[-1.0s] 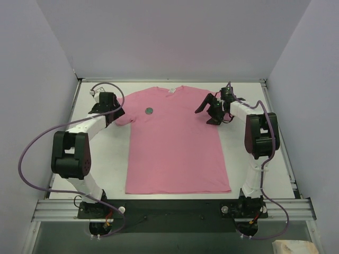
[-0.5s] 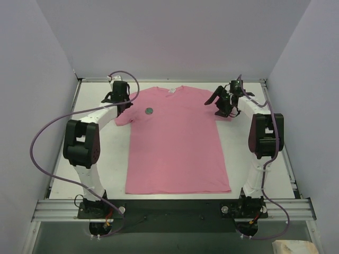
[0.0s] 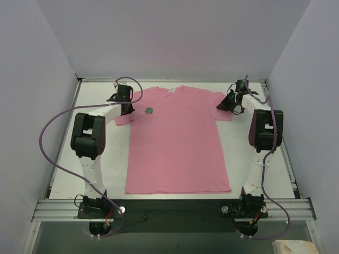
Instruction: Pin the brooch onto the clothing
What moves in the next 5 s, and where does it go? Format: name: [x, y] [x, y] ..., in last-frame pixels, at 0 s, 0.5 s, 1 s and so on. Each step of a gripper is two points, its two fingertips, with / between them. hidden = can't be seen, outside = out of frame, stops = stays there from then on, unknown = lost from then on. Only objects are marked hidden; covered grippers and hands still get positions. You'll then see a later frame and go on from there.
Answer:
robot's left gripper: [128, 112]/[128, 112] [125, 113]/[125, 113] [121, 114]/[121, 114] [122, 110]/[122, 110] [122, 111]/[122, 111] [120, 100]/[133, 97] [121, 98]/[138, 95] [117, 100]/[134, 98] [112, 106]/[130, 104] [114, 124]/[131, 122] [114, 131]/[131, 129]
robot's right gripper: [217, 108]/[218, 109] [219, 111]/[220, 112] [223, 111]/[223, 112] [225, 112]/[226, 113] [226, 113]/[227, 114] [226, 102]/[227, 103] [224, 95]/[237, 103] [226, 99]/[243, 104] [221, 108]/[240, 113] [217, 127]/[235, 132] [215, 128]/[234, 133]

